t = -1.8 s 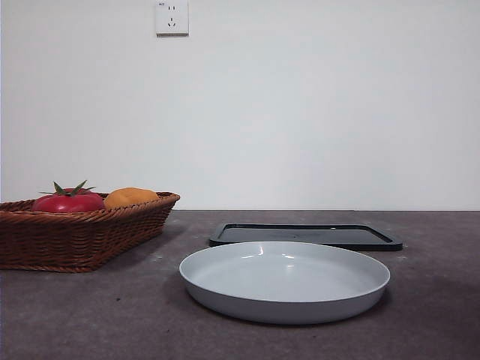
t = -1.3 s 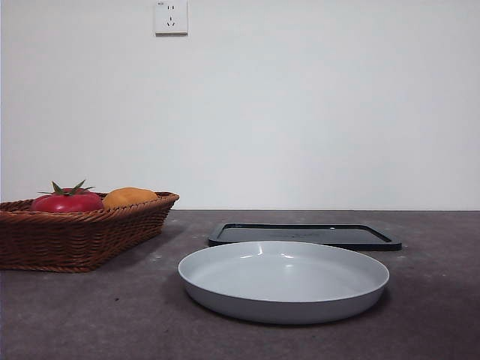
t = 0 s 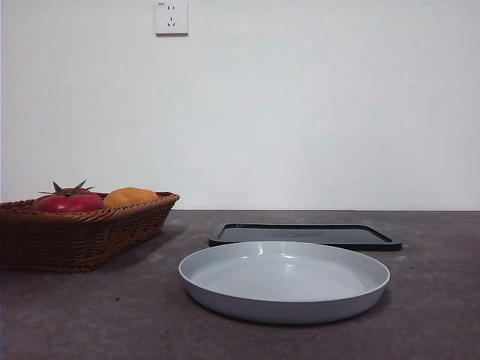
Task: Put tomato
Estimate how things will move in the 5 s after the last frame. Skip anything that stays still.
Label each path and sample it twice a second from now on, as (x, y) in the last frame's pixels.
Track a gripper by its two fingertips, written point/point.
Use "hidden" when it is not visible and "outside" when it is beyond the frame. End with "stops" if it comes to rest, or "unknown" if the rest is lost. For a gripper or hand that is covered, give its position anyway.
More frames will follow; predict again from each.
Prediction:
red tomato: (68, 221) (68, 221) (68, 221) (68, 221) (68, 221) (68, 221) (68, 221) (68, 221) (67, 221) (65, 208) (117, 98)
left gripper: outside outside outside outside (14, 123)/(76, 96) (36, 174)/(94, 159) (47, 197)/(105, 185) (41, 209)/(107, 203) (41, 215)/(105, 213) (40, 197)/(99, 197) (84, 93)/(146, 83)

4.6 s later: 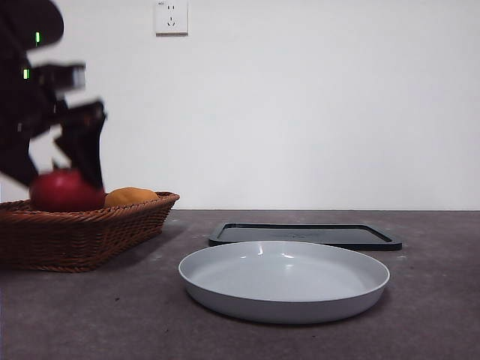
red tomato: (67, 200) (126, 85) (223, 143) (272, 221) (286, 246) stops
left gripper: (39, 187)/(101, 189) (93, 81)/(155, 69) (190, 135)/(256, 127) (241, 204)/(307, 210) (250, 237)/(319, 243) (216, 170)/(281, 156) (73, 67)/(135, 26) outside outside outside outside
right gripper: outside outside outside outside outside outside outside (435, 0)/(473, 22) (408, 0)/(450, 35) (349, 26)/(397, 72) (277, 112)/(332, 147)

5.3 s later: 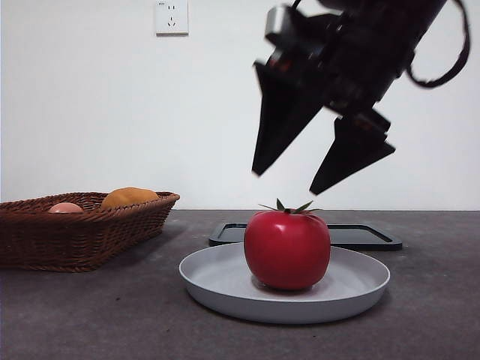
red tomato: (287, 250) (289, 250) (287, 248) (270, 186) (291, 196) (292, 215) stops
right gripper: (256, 173)/(313, 193) (250, 218)/(312, 218) (252, 242)/(310, 233) (241, 185)/(296, 180) (268, 195)/(312, 191) (270, 214)/(313, 209) (281, 131)/(331, 140) (341, 33)/(387, 58) (400, 0)/(438, 9) (435, 0)/(469, 0) outside

